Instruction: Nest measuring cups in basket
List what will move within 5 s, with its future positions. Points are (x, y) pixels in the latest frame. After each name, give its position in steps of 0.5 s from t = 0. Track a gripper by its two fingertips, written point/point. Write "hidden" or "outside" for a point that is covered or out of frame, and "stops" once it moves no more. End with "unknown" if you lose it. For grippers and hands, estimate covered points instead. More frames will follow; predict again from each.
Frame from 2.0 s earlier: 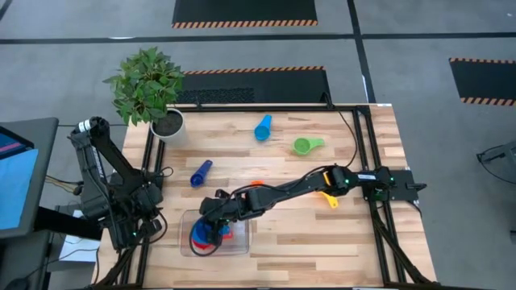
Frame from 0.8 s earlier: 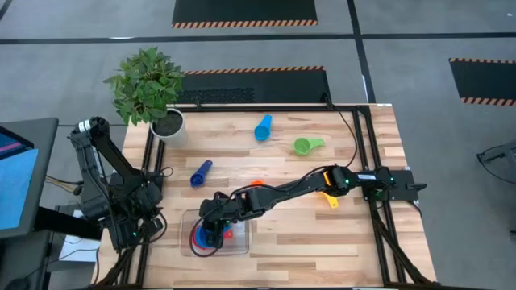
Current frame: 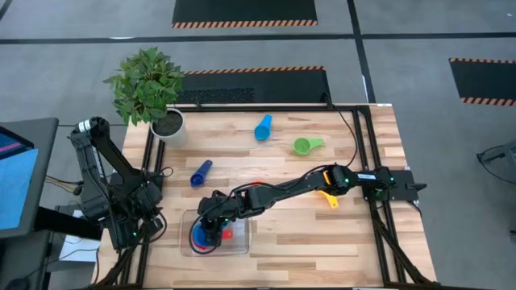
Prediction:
yellow measuring cup: (326, 188) (326, 188) (326, 188) (326, 188) (326, 188) (326, 188) (326, 188) (326, 188) (320, 187) (313, 187) (306, 186)
robot's left gripper: (159, 203)/(161, 207) (159, 203)/(161, 207) (159, 203)/(161, 207) (158, 203)/(161, 208) (158, 203)/(160, 208) (164, 199)/(167, 204) (186, 188)/(190, 192) (216, 177)/(218, 181) (217, 177)/(220, 181) (217, 177)/(220, 181) (213, 184)/(216, 188)
robot's right gripper: (199, 228)/(200, 221) (199, 230)/(200, 222) (198, 231)/(201, 221) (197, 222)/(198, 214) (254, 198)/(255, 191) (298, 159)/(302, 153) (315, 172)/(319, 169) (325, 177)/(330, 174) (330, 181)/(337, 176) (327, 181)/(334, 177) (307, 177)/(308, 177)

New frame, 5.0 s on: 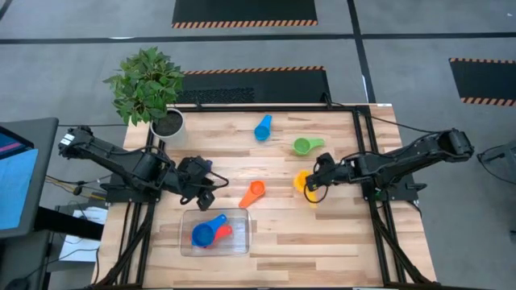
yellow measuring cup: (306, 186) (270, 187) (235, 187) (213, 194) (212, 212) (211, 226) (209, 231) (207, 232) (208, 233) (210, 234) (213, 233)
robot's left gripper: (213, 184)/(216, 188) (188, 189)/(191, 193) (174, 189)/(177, 193) (169, 197)/(171, 202) (168, 201)/(171, 206) (164, 221)/(166, 226) (169, 228)/(171, 232) (171, 229)/(173, 233) (176, 225)/(178, 229) (170, 231)/(172, 236) (182, 225)/(183, 230)
robot's right gripper: (307, 177)/(308, 177) (271, 161)/(271, 161) (228, 172)/(228, 172) (208, 182)/(208, 182) (205, 204)/(205, 204) (205, 218)/(205, 218) (201, 220)/(201, 220) (199, 221)/(199, 221) (201, 222)/(201, 222) (202, 223)/(202, 223) (207, 223)/(207, 223)

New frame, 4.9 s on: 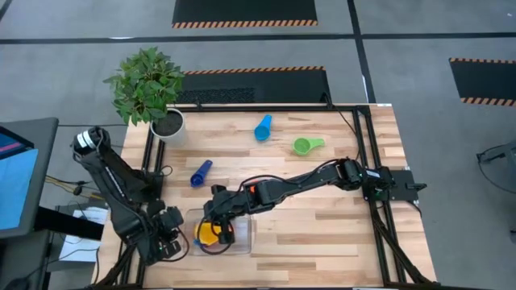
large blue measuring cup: (210, 231) (218, 230) stops
red measuring cup: (213, 234) (222, 234) stops
yellow measuring cup: (212, 234) (219, 232) (223, 232) stops
clear plastic basket: (218, 231) (229, 231) stops
robot's left gripper: (178, 226)/(180, 231) (188, 227)/(190, 232) (186, 226)/(187, 231) (177, 220)/(179, 225) (177, 220)/(179, 225) (176, 218)/(178, 223) (175, 216)/(176, 221) (175, 212)/(177, 217) (172, 211)/(175, 215) (196, 178)/(199, 181) (206, 164)/(210, 167)
robot's right gripper: (205, 223)/(205, 223) (212, 223)/(212, 223) (216, 222)/(216, 222) (217, 227)/(217, 226) (216, 228)/(215, 222) (214, 226)/(214, 218) (238, 209)/(238, 203) (288, 162)/(291, 157) (322, 160)/(326, 159) (303, 147)/(305, 146) (302, 137)/(304, 135)

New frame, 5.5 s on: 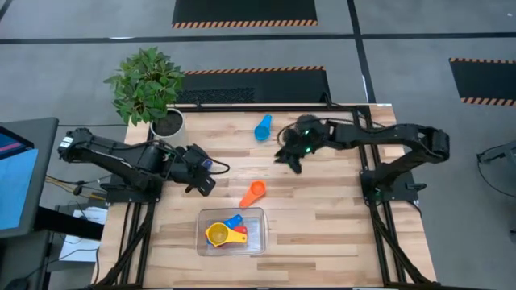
robot's left gripper: (206, 169)/(210, 173) (199, 180)/(202, 184) (199, 184)/(201, 188) (210, 190)/(212, 195) (216, 191)/(217, 196) (219, 194)/(221, 198) (221, 197)/(222, 202) (224, 198)/(225, 203) stops
robot's right gripper: (273, 164)/(273, 158) (249, 205)/(247, 201) (232, 236)/(231, 232) (237, 242)/(236, 238) (237, 250)/(236, 246) (235, 251)/(234, 248) (235, 247)/(234, 244) (237, 248)/(236, 245) (238, 247)/(238, 244) (239, 244)/(238, 240) (238, 240)/(238, 237)

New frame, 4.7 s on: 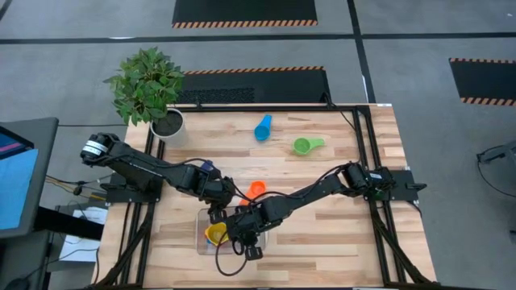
robot's left gripper: (226, 200)/(226, 205) (225, 201)/(226, 206) (226, 200)/(226, 205) (225, 197)/(225, 202) (225, 200)/(225, 205) (226, 202)/(226, 207) (218, 199)/(218, 204) (183, 193)/(184, 197) (164, 193)/(167, 198) (179, 183)/(183, 186) (189, 191)/(193, 194)
robot's right gripper: (239, 243)/(238, 239) (237, 238)/(237, 235) (238, 239)/(238, 236) (241, 238)/(241, 235) (237, 231)/(237, 228) (235, 226)/(236, 223) (245, 217)/(246, 213) (289, 172)/(292, 170) (316, 126)/(319, 124) (331, 121)/(334, 120) (313, 129)/(315, 127)

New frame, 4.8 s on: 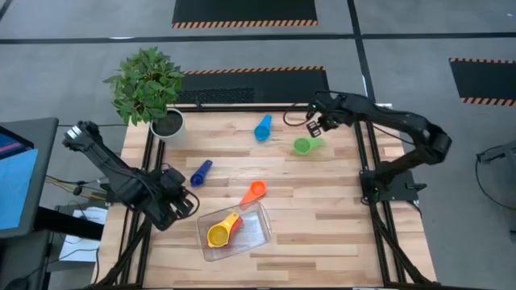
green measuring cup: (306, 145) (306, 145) (307, 146) (289, 150) (266, 156) (230, 184) (218, 205) (223, 221) (221, 234) stops
robot's left gripper: (186, 188)/(189, 192) (191, 193)/(195, 196) (192, 194)/(196, 197) (192, 192)/(195, 196) (175, 194)/(178, 199) (160, 210)/(162, 216) (164, 221)/(164, 227) (168, 218)/(168, 224) stops
robot's right gripper: (324, 123)/(327, 122) (301, 138)/(305, 134) (302, 147)/(307, 139) (299, 151)/(299, 151) (264, 150)/(264, 150) (222, 177)/(222, 177) (217, 196)/(217, 196) (219, 215)/(219, 214) (217, 231)/(217, 230) (218, 230)/(218, 230) (217, 225)/(217, 223)

